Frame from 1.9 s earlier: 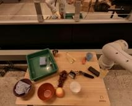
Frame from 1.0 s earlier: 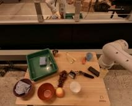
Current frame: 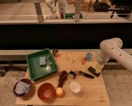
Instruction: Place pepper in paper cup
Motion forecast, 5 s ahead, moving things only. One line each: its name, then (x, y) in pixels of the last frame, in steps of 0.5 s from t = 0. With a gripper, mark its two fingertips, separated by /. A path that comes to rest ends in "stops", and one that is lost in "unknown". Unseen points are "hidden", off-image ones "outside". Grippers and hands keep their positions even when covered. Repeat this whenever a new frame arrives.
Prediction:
robot's right gripper: (96, 70)/(92, 57) (94, 69)/(91, 57) (92, 69)/(89, 56) (90, 68)/(87, 56) (88, 67)/(85, 56) (86, 67)/(83, 56) (84, 67)/(82, 56) (83, 68)/(79, 57) (81, 68)/(78, 57) (80, 69)/(77, 58) (80, 69)/(76, 58)

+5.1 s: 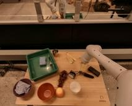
robot's right gripper: (80, 69)/(76, 58) (79, 69)/(76, 58) (79, 69)/(75, 58) (81, 68)/(77, 57) (83, 68)/(78, 58) (83, 67)/(77, 58) (84, 66)/(78, 57) (86, 63)/(79, 55) (85, 63)/(78, 54) (84, 61)/(80, 57) (82, 59)/(82, 59)

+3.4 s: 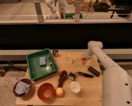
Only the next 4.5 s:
red pepper: (84, 61) (84, 60) (84, 60) (83, 59) (83, 59) (83, 58) (83, 58) (83, 57) (83, 57) (82, 56)
robot's right gripper: (86, 64)/(79, 55) (85, 63)/(78, 55) (84, 62)/(79, 56) (83, 59)/(82, 58) (81, 62)/(79, 59) (80, 60)/(80, 60) (80, 59)/(80, 58) (81, 57)/(80, 56) stops

